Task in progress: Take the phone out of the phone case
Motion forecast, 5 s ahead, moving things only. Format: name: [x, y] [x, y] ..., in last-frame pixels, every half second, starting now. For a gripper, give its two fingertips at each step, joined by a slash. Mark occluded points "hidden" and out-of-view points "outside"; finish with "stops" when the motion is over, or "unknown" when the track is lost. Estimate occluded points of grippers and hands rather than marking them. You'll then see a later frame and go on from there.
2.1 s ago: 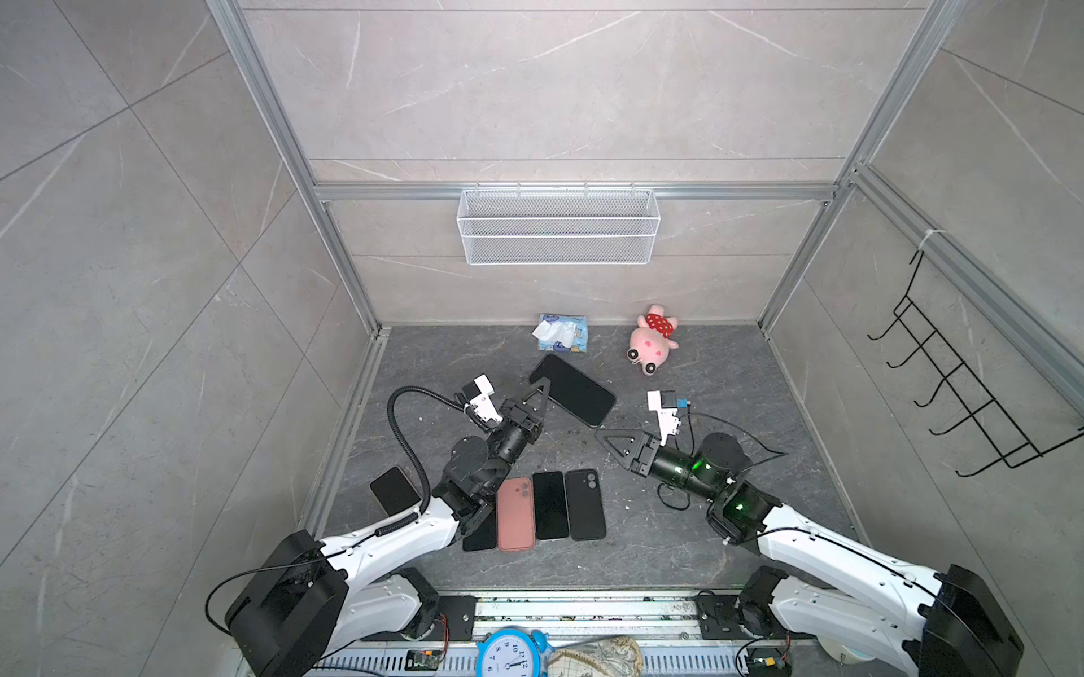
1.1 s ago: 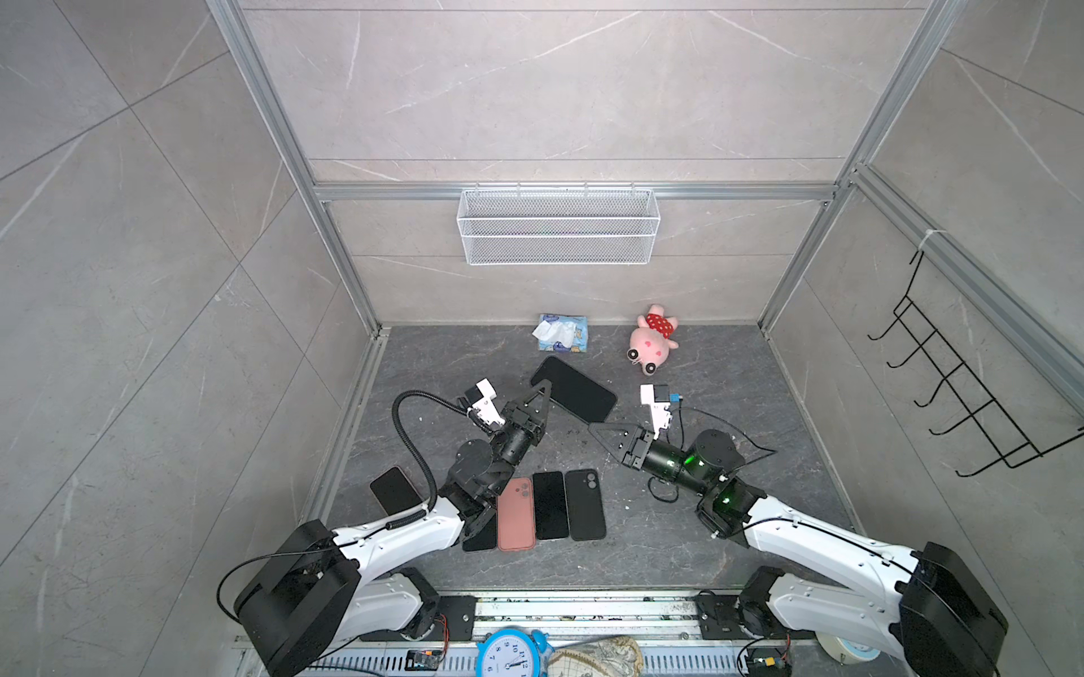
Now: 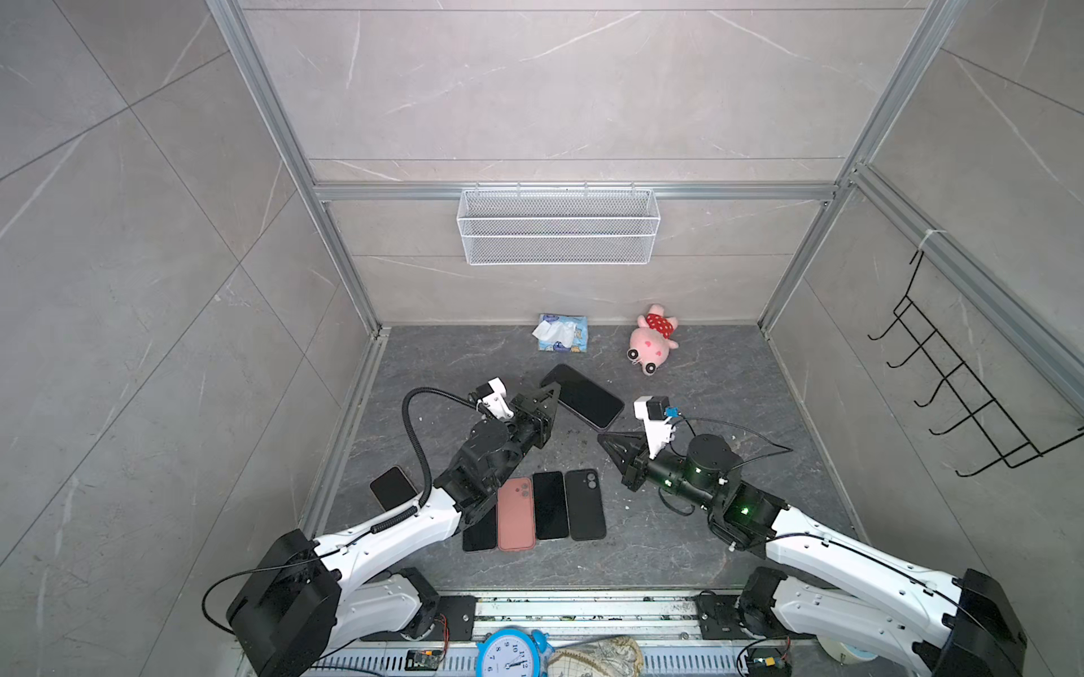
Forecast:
black smartphone: [581, 396] [556, 388] [569, 407] [572, 423] [575, 430] [578, 430] [582, 426] [583, 416] [579, 397] stops
black phone case: [581, 396] [556, 388] [569, 407] [572, 423] [575, 430] [578, 430] [582, 426] [583, 416] [579, 397] stops
robot's left gripper: [560, 389]/[560, 386] [536, 375]/[536, 372] [562, 392]/[563, 394] [568, 403]/[568, 405] [571, 404]/[571, 406] [571, 404]/[571, 406] [588, 398]/[588, 400] [589, 389]/[589, 389] [573, 368]/[573, 366] [567, 366]/[567, 364] [564, 363]/[564, 361]
robot's right gripper: [599, 436]/[601, 435] [619, 467]/[642, 447] [606, 488]/[617, 458] [593, 490]/[597, 462] [585, 482]/[587, 461] [585, 478]/[585, 470] [581, 479]/[581, 474] [585, 471]/[586, 463] [606, 459]/[617, 444] [600, 429]/[607, 428] [596, 426]/[601, 425]

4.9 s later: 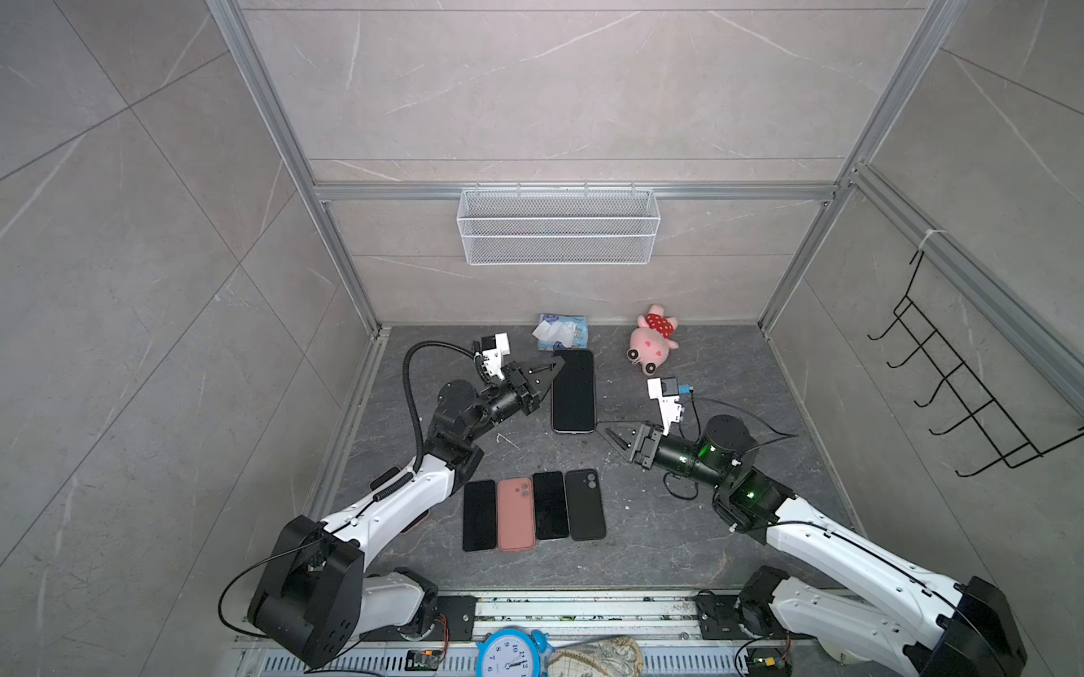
black smartphone: [572, 391] [574, 396] [576, 403] [585, 423] [607, 452] [615, 458] [618, 460] [620, 464] [620, 469] [622, 479] [624, 490]
black phone case: [572, 391] [574, 396] [576, 403] [585, 423] [607, 452] [617, 458] [620, 460] [623, 464] [628, 467] [646, 459] [664, 450]
robot's left gripper: [565, 364]/[565, 362] [562, 361]/[562, 359] [563, 375]/[564, 373] [575, 399]/[579, 387] [574, 426]/[598, 420] [595, 460]/[623, 480] [597, 459]/[619, 479] [599, 457]/[618, 474] [611, 465]/[617, 471] [614, 481]/[617, 484] [619, 480]/[622, 484]
robot's right gripper: [597, 427]/[602, 426] [589, 428]/[594, 428] [588, 433]/[589, 433] [597, 450]/[598, 451] [619, 468]/[620, 469] [624, 469]/[624, 470] [623, 471]/[624, 471] [622, 472]/[623, 473] [623, 477]/[624, 477] [629, 489]/[630, 490] [660, 491]/[661, 491]

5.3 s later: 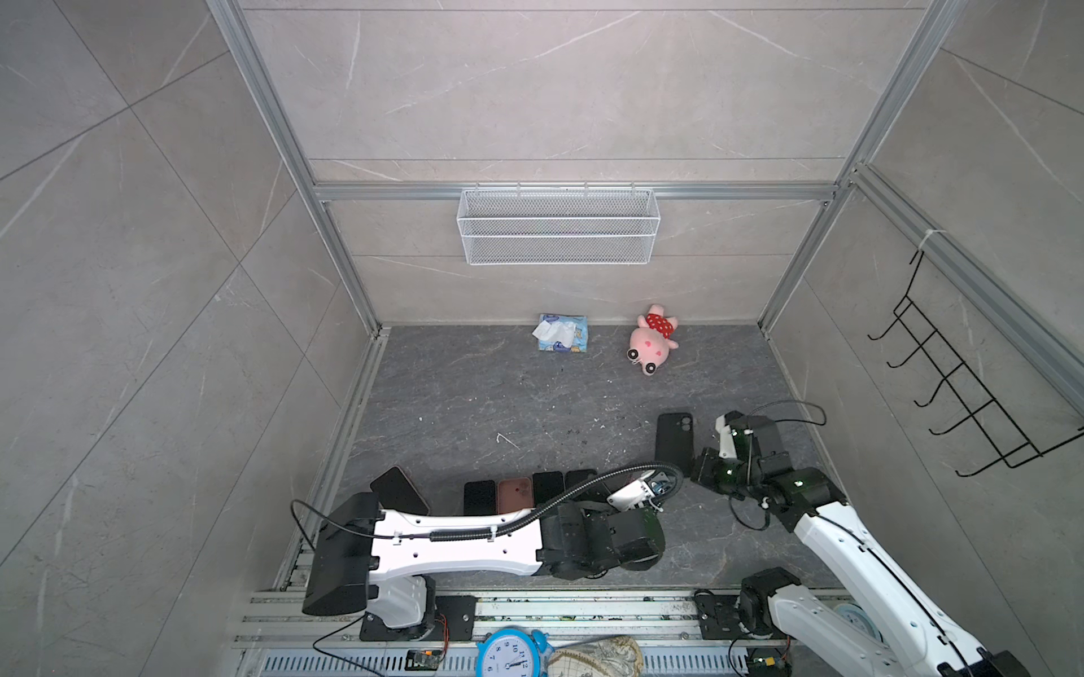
black phone case: [674, 445] [710, 410] [710, 413] [710, 416] [704, 432] [701, 436] [681, 456] [663, 482] [655, 493] [647, 495] [641, 496]
robot's left gripper: [617, 488]/[620, 492] [642, 500]/[644, 504] [635, 508]/[635, 511] [631, 516]/[633, 529] [625, 508]/[631, 529] [623, 496]/[636, 530] [595, 508]/[625, 544] [521, 505]/[569, 528] [511, 493]/[561, 514] [509, 483]/[560, 499] [497, 476]/[548, 485]
robot's right gripper: [689, 467]/[690, 468] [739, 425]/[740, 425] [730, 430]/[731, 431] [725, 443]/[726, 443] [721, 457]/[722, 458] [720, 460]/[721, 461] [704, 475]/[704, 475] [687, 501]/[688, 501] [682, 510]/[683, 510] [668, 509]/[669, 509] [655, 518]/[655, 518]

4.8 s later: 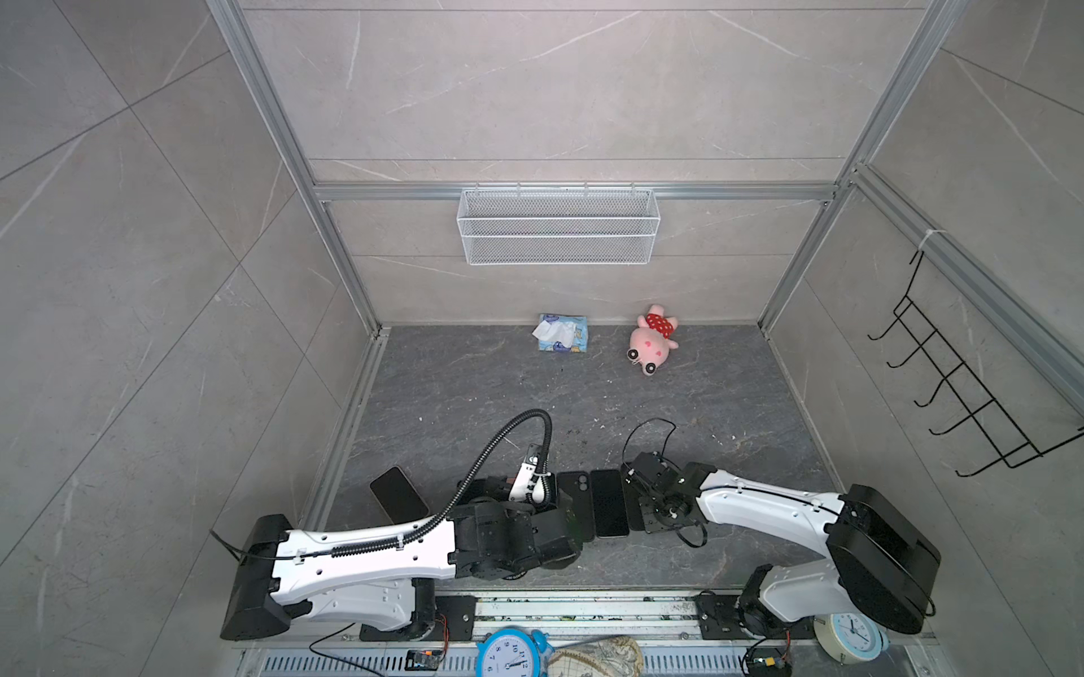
robot's left gripper: [506, 479]/[558, 492] [472, 472]/[524, 471] [411, 471]/[459, 450] [374, 500]/[413, 468] [382, 501]/[415, 467] [380, 509]/[413, 475] [381, 513]/[411, 479] [384, 508]/[409, 480] [391, 503]/[415, 475] [392, 496]/[414, 468] [396, 493]/[416, 464]
robot's right gripper: [659, 518]/[660, 518] [647, 522]/[662, 519] [641, 489]/[686, 484] [628, 481]/[671, 472] [606, 478]/[647, 466] [591, 470]/[630, 454] [586, 472]/[624, 454] [561, 474]/[596, 458] [519, 477]/[552, 464] [485, 489]/[517, 476] [472, 496]/[502, 483]

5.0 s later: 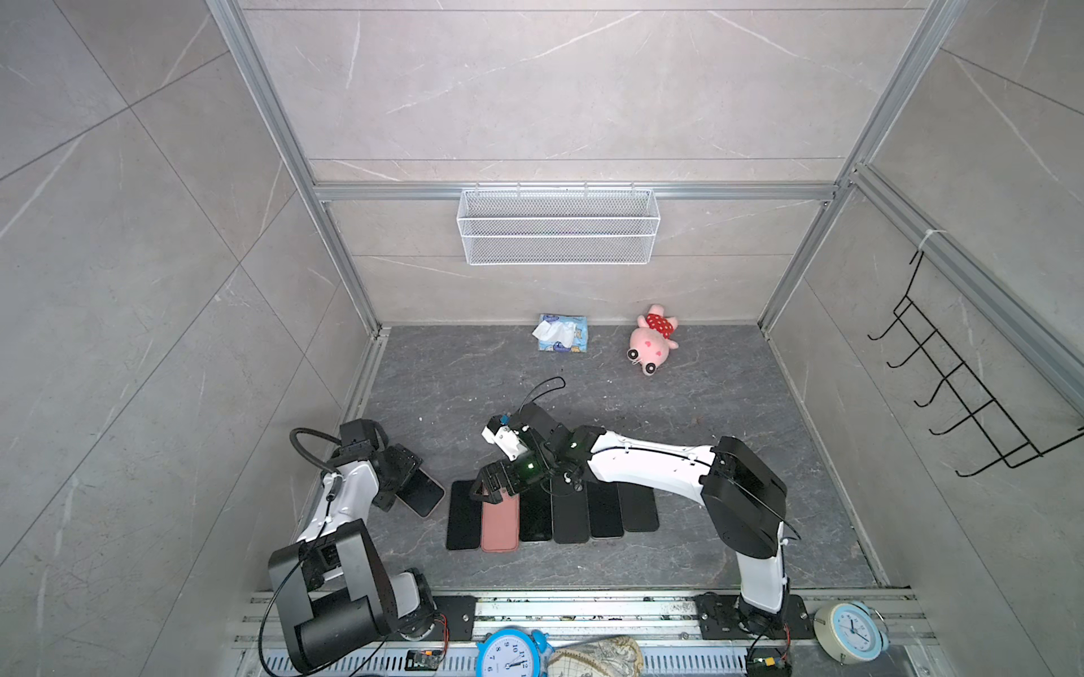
smartphone in pale pink case: [412, 486] [410, 472] [419, 465] [424, 463] [470, 439] [527, 411] [568, 393] [587, 390] [587, 397] stops
robot's left gripper: [396, 493]/[416, 464] [397, 483]/[413, 453] [407, 473]/[419, 443] [414, 471]/[425, 442] [420, 470]/[429, 442] [451, 451]/[468, 425] [516, 421]/[547, 416] [551, 418]/[574, 423] [558, 402]/[568, 408] [567, 399]/[569, 401] [568, 400]/[568, 401]
robot's right gripper: [472, 496]/[502, 483] [452, 499]/[481, 487] [431, 487]/[457, 477] [432, 481]/[452, 474] [443, 476]/[449, 473] [488, 467]/[491, 465] [602, 410]/[604, 409] [609, 415]/[611, 414] [604, 424]/[605, 422] [603, 430]/[604, 429] [600, 433]/[605, 427]

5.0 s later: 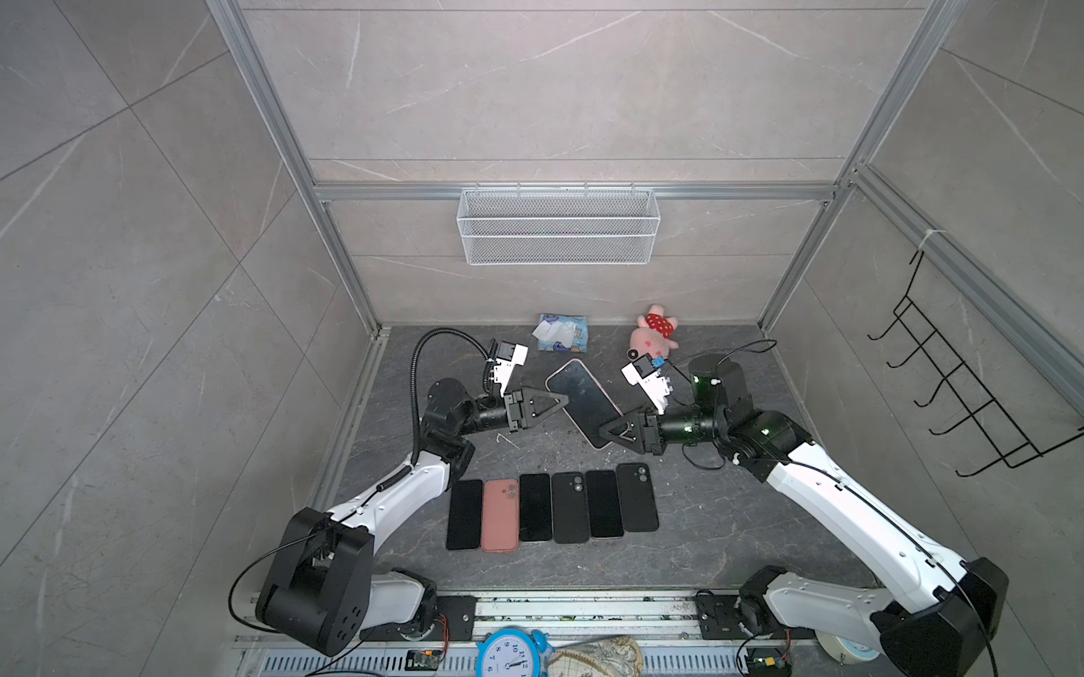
smartphone in pale pink case: [584, 403] [552, 376] [545, 379] [543, 376] [540, 377] [540, 377] [541, 377] [552, 382] [563, 392] [560, 385] [550, 371]
robot's left gripper: [568, 400]/[568, 401] [533, 380]/[535, 380] [528, 387]/[530, 386] [527, 388]/[527, 387] [522, 389]/[522, 388] [523, 390]/[523, 388] [523, 388]/[523, 387] [532, 390]/[533, 389] [547, 390]/[548, 387] [543, 390]/[544, 388] [540, 370]/[541, 369]
robot's right gripper: [600, 433]/[605, 427] [603, 416]/[616, 410] [577, 430]/[587, 423] [571, 417]/[576, 414] [571, 410]/[573, 409] [575, 403]/[576, 403] [573, 403]/[573, 403] [578, 423]/[579, 421] [576, 438]/[577, 437] [591, 460]/[600, 446] [599, 456]/[611, 439]

